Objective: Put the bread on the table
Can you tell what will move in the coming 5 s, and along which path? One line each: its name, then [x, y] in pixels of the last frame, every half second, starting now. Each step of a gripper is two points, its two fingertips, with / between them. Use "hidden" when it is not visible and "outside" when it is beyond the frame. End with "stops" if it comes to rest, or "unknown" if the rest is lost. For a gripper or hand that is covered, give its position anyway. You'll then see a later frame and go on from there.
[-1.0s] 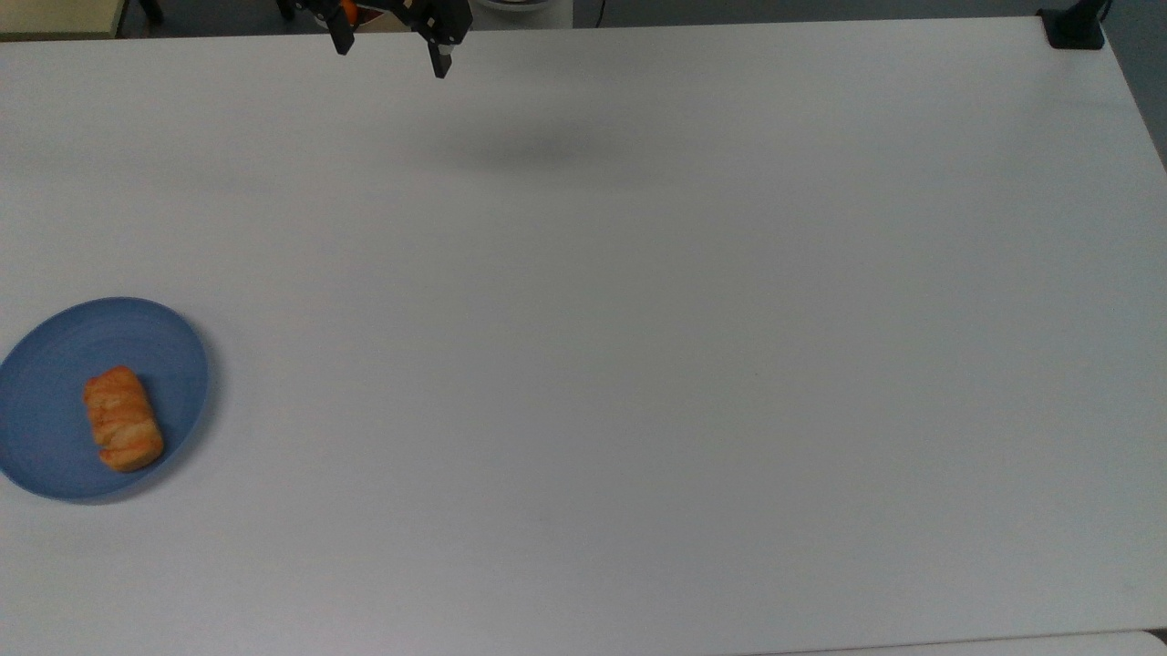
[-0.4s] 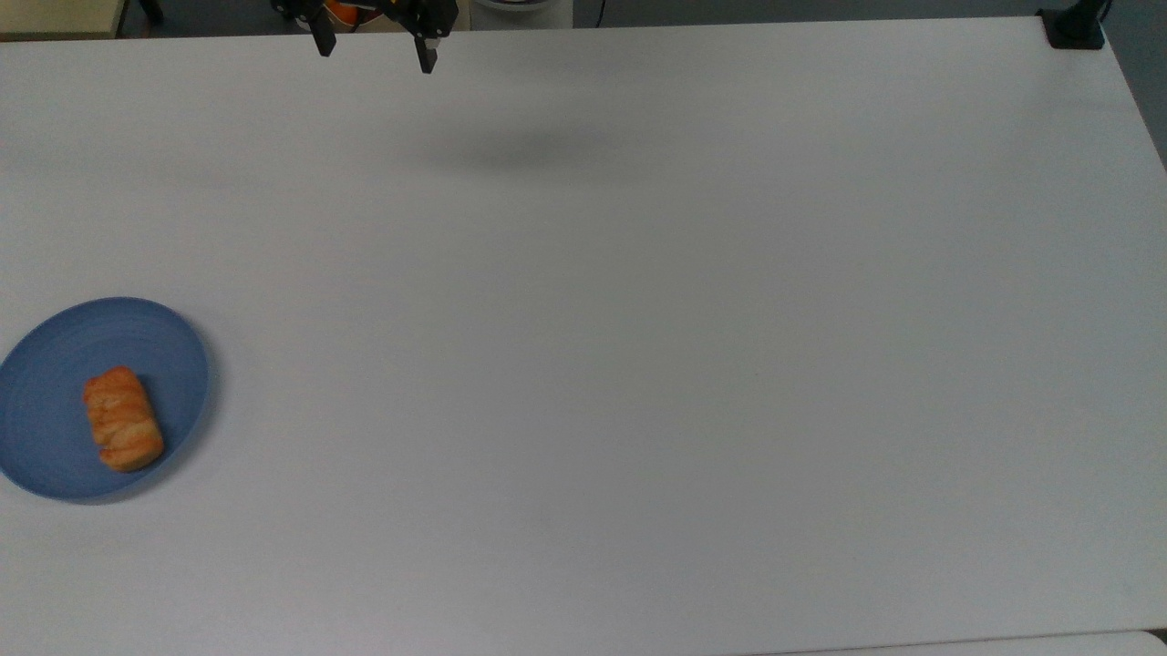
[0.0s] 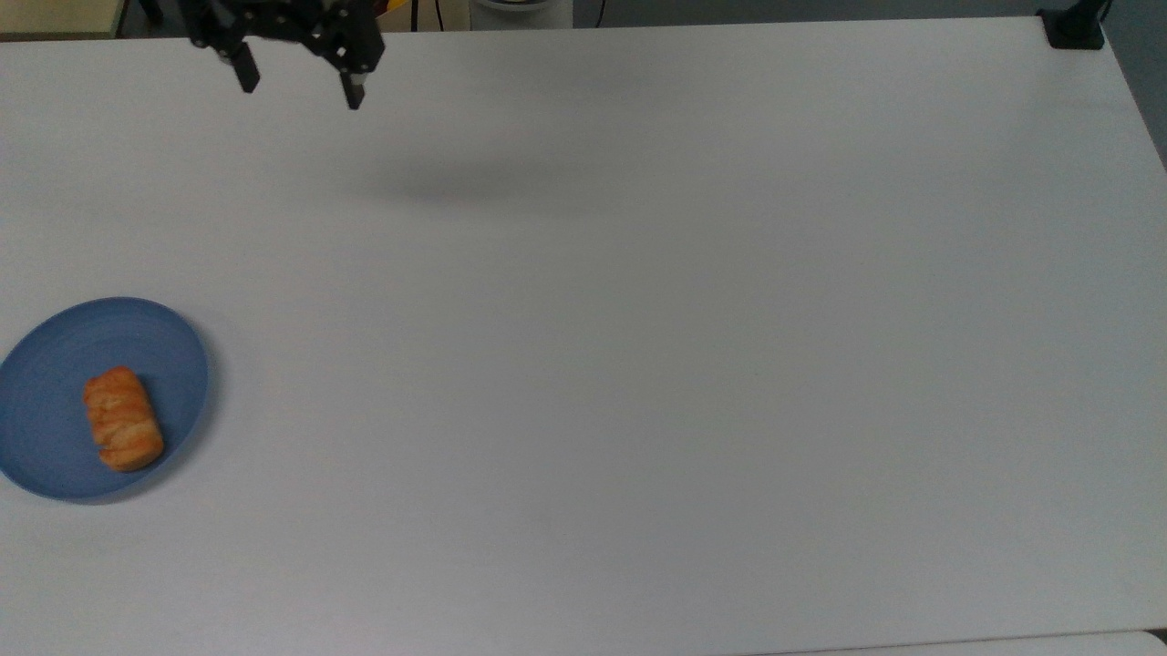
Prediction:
golden bread pastry: [124, 419] [124, 419] [124, 419] [124, 419] [124, 419] [114, 415] [73, 396] [106, 368] [359, 343] [684, 310] [814, 304]
gripper: [257, 87]/[353, 103] [84, 225]/[177, 245] [56, 339]/[153, 352] [68, 392]/[161, 405] [88, 407]/[165, 415] [112, 413]/[126, 414] [74, 406]/[84, 406] [74, 364]/[84, 364] [333, 325]/[341, 326] [681, 302]/[689, 302] [815, 298]/[821, 299]

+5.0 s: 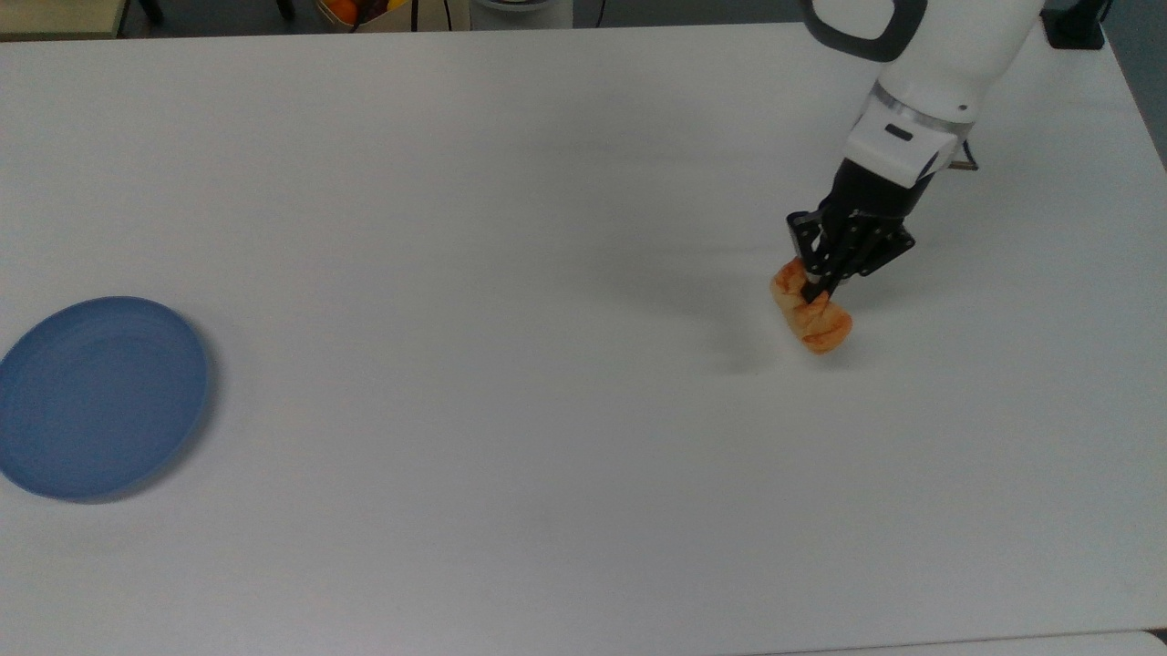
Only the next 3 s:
golden bread pastry: [811, 304] [858, 297] [875, 295] [870, 286] stops
gripper: [807, 301]/[813, 301] [864, 290]/[869, 290] [875, 288]/[887, 290] [861, 273]/[922, 286] [857, 273]/[933, 291] [776, 177]/[873, 190] [512, 78]/[614, 85]

